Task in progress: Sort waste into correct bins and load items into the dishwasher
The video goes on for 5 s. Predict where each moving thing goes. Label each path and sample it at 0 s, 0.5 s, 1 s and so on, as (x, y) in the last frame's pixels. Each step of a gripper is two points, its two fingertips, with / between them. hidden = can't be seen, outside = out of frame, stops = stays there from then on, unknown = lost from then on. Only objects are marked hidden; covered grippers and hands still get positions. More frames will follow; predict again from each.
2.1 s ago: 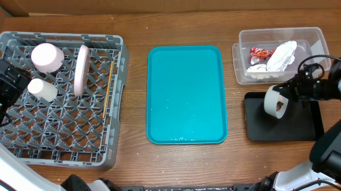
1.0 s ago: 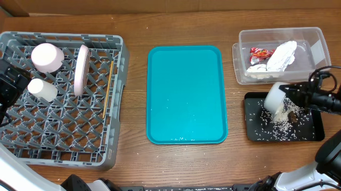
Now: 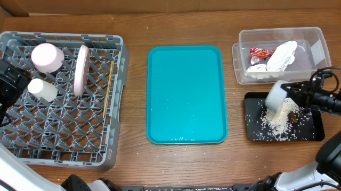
white bowl: (276, 95) (275, 95) (275, 97) (276, 96) (280, 96) (282, 94) (283, 92) (285, 88) (282, 94) (241, 92) (199, 99)
robot's right gripper: (280, 87)/(280, 87) (279, 86)/(279, 86) (282, 86)/(282, 86) (284, 83)/(284, 83) (288, 81)/(288, 81) (291, 80)/(291, 80) (292, 80)/(292, 80) (294, 77)/(294, 77) (291, 81)/(291, 81) (256, 81)/(256, 81) (184, 96)/(184, 96)

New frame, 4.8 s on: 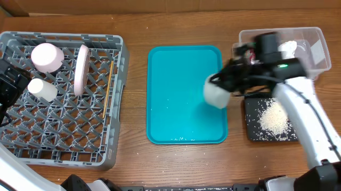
white bowl: (217, 91) (171, 110) (163, 105) (164, 105) (164, 105) (164, 105) (164, 104) (166, 102) (167, 97) (166, 75) (55, 68)
robot's left gripper: (7, 105)/(27, 73) (7, 105)/(27, 73) (7, 105)/(27, 73) (7, 105)/(27, 73) (35, 81)/(51, 57) (139, 87)/(167, 86) (171, 96)/(195, 102) (174, 107)/(183, 108) (182, 105)/(182, 105) (181, 74)/(181, 74) (64, 52)/(64, 52)
robot's right gripper: (207, 84)/(207, 84) (162, 109)/(174, 110) (184, 75)/(211, 83) (276, 43)/(297, 66) (296, 44)/(314, 69) stops

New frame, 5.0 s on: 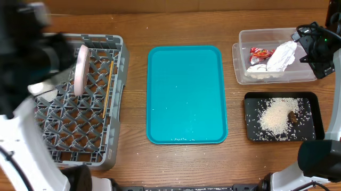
white bowl: (55, 68) (20, 79) (36, 92) (40, 97) (36, 102) (32, 107) (31, 113) (32, 118) (32, 118) (32, 120) (31, 123)
robot's left gripper: (64, 52)/(64, 52) (22, 68)/(22, 68) (32, 87)/(32, 87) (36, 92)/(36, 92) (22, 101)/(22, 101) (27, 109)/(16, 100) (19, 127)/(4, 116) (21, 114)/(21, 114) (36, 100)/(36, 100) (30, 119)/(30, 119) (18, 126)/(18, 126)

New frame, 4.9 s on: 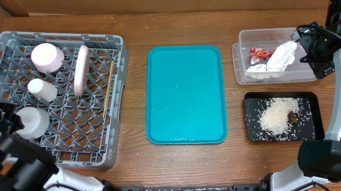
robot's left gripper: (23, 128)/(23, 128) (41, 103)/(53, 77) (101, 88)/(119, 81) (133, 80)/(133, 80) (130, 62)/(130, 62) (120, 55)/(120, 55) (120, 55)/(120, 55) (122, 41)/(147, 37) (107, 72)/(137, 64) (73, 95)/(108, 83) (74, 92)/(109, 80)
robot's right gripper: (296, 44)/(314, 69) (296, 44)/(314, 69) (296, 44)/(314, 69) (296, 44)/(314, 69) (296, 44)/(314, 69) (296, 44)/(314, 69) (296, 44)/(314, 69) (296, 44)/(314, 69) (294, 42)/(312, 68) (261, 65)/(286, 85) (213, 83)/(246, 89)

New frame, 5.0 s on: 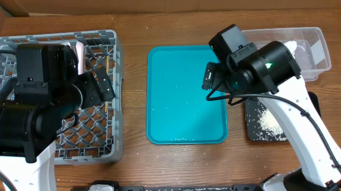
robot's right gripper: (213, 83)/(246, 89) (211, 87)/(245, 87) (256, 59)/(288, 67) (235, 88)/(261, 84) (233, 108)/(258, 99) (242, 108)/(269, 99) (242, 110)/(270, 102) (244, 110)/(272, 106) (247, 109)/(275, 106) stops

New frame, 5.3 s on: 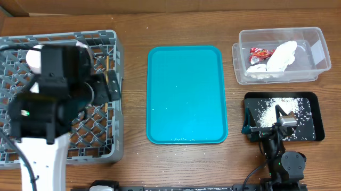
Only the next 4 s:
robot's left gripper: (82, 90)/(115, 82) (102, 104)/(132, 111) (103, 105)/(132, 111) (97, 112)/(126, 113) (88, 114)/(117, 111) stops

